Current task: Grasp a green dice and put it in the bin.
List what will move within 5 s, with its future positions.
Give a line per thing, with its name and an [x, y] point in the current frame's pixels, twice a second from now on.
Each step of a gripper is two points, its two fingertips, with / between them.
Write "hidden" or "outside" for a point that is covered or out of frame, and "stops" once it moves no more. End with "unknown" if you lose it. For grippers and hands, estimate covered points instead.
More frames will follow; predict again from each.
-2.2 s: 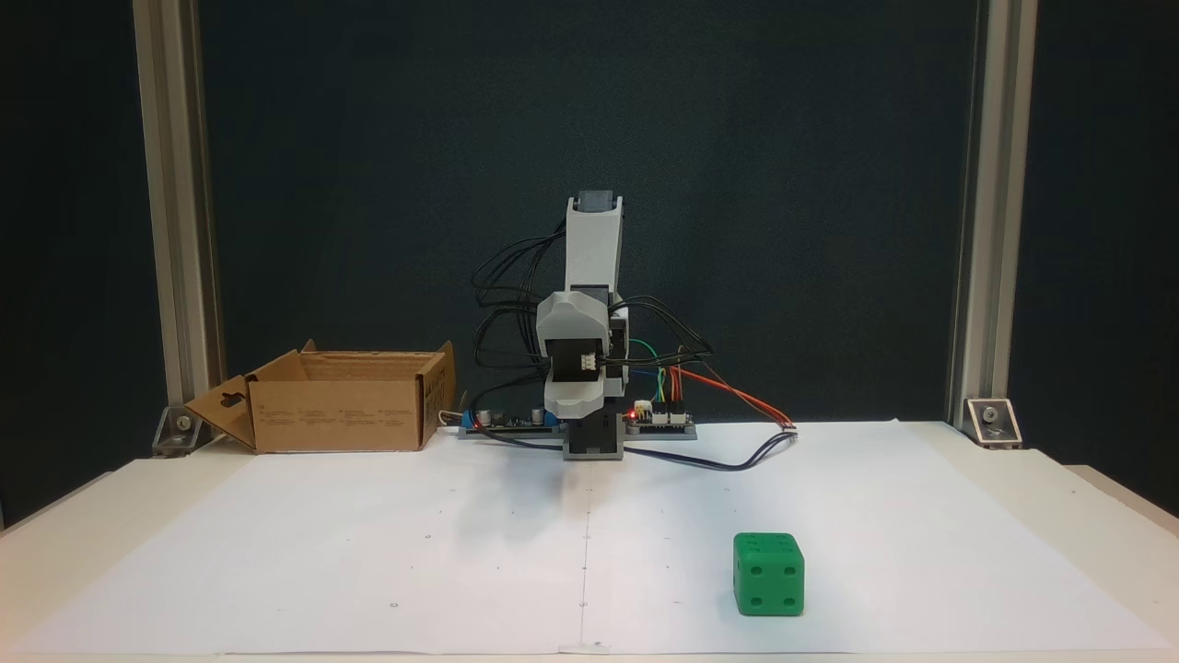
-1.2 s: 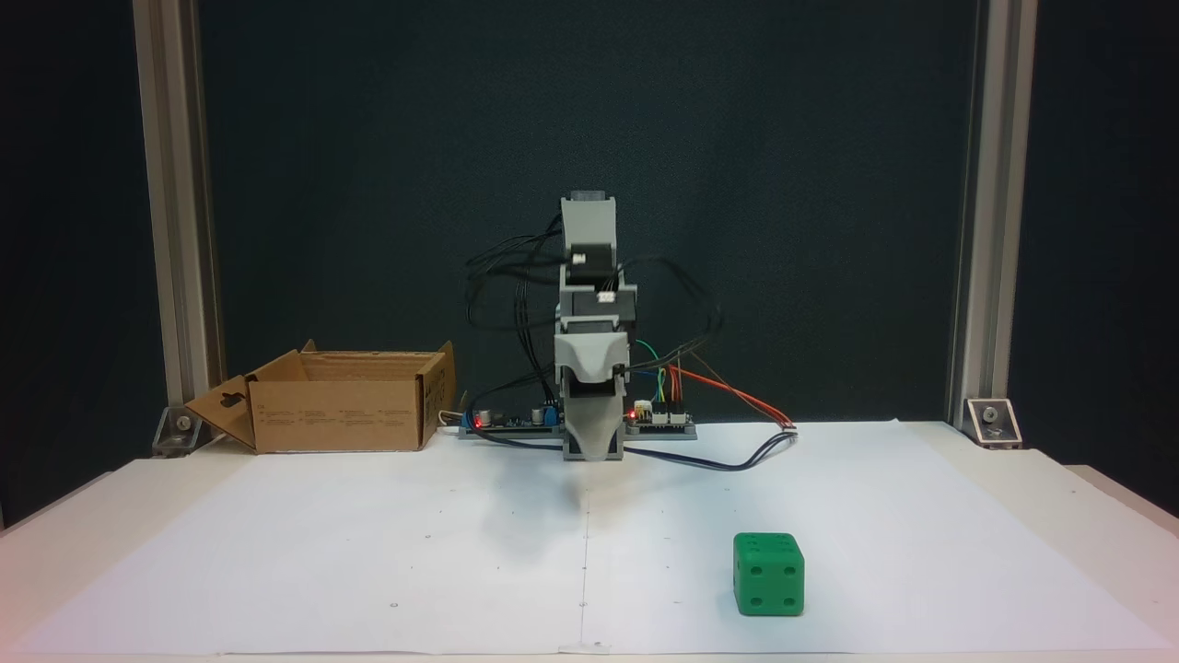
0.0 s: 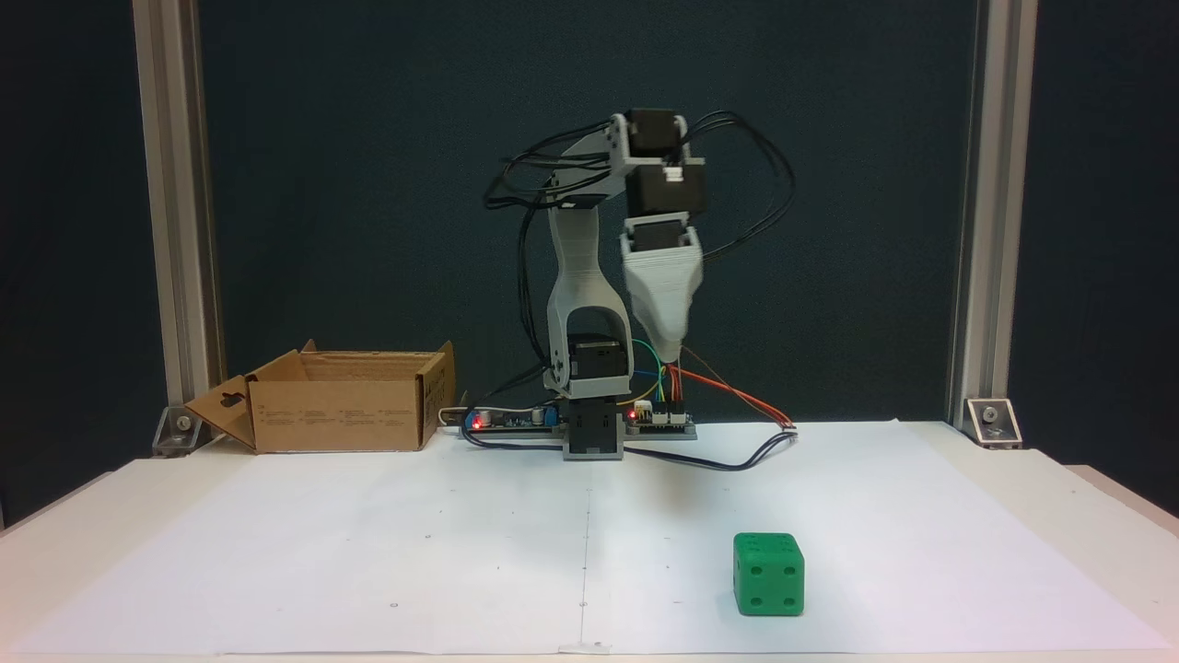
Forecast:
gripper: [715, 319]/[706, 352] [777, 280]/[773, 320] [873, 312]/[852, 349] [896, 350]/[871, 380] [845, 389]/[833, 410] [839, 432]/[828, 444] [845, 482]/[833, 484] [838, 506]/[827, 503] [835, 581]/[823, 562] [839, 628]/[827, 602] [837, 638]/[826, 612]

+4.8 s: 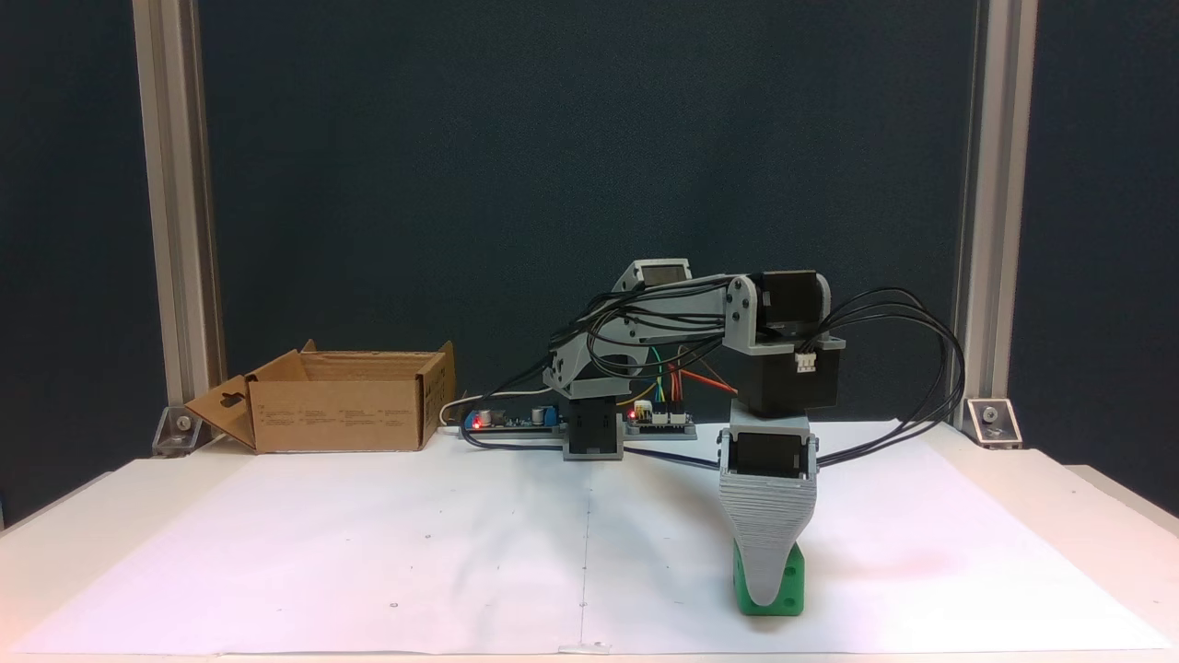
green dice: [768, 575] [768, 575] [766, 569] [756, 492] [687, 371] [546, 265] [417, 245] [381, 260] hidden hidden hidden
gripper: [837, 631]/[826, 605] [835, 650]/[824, 621] [831, 649]/[825, 633] [813, 605]/[809, 591] [793, 334]/[793, 350] [503, 234]/[532, 261] [307, 215]/[339, 241] [291, 256]/[320, 271] [305, 355]/[334, 361] [270, 353]/[324, 365] [228, 151]/[283, 210]

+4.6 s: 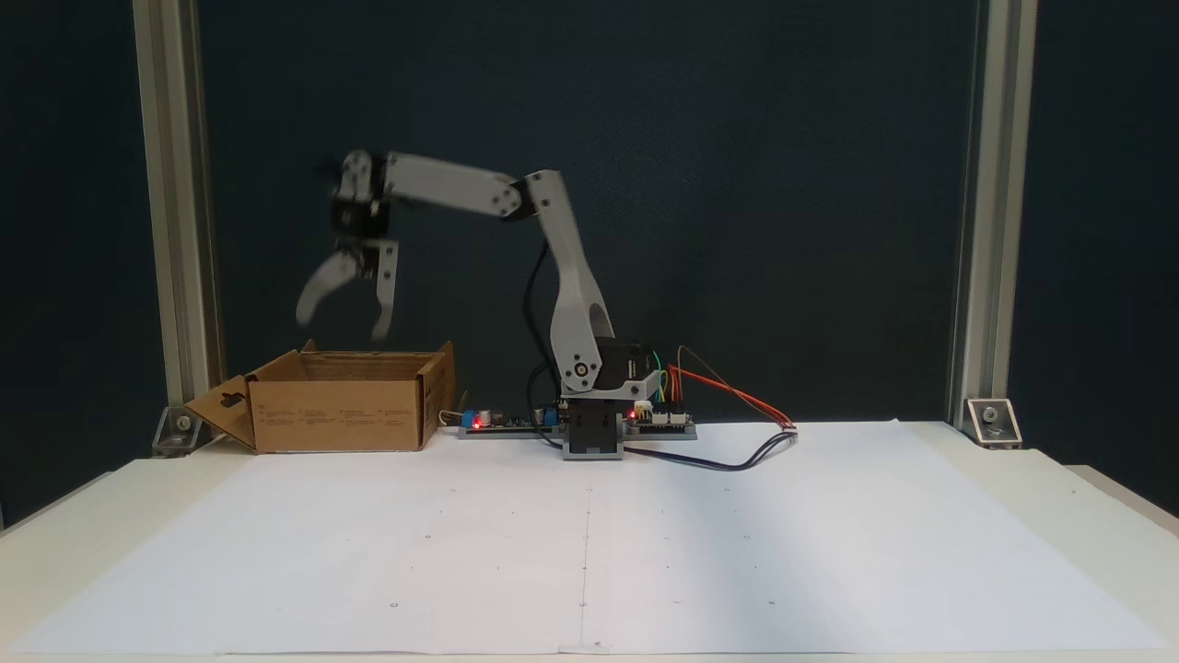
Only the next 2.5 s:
gripper: [261, 314]/[317, 333] [243, 133]/[299, 199] [570, 158]/[582, 236] [594, 298]/[601, 365] [583, 330]/[591, 404] [584, 267]/[591, 346]

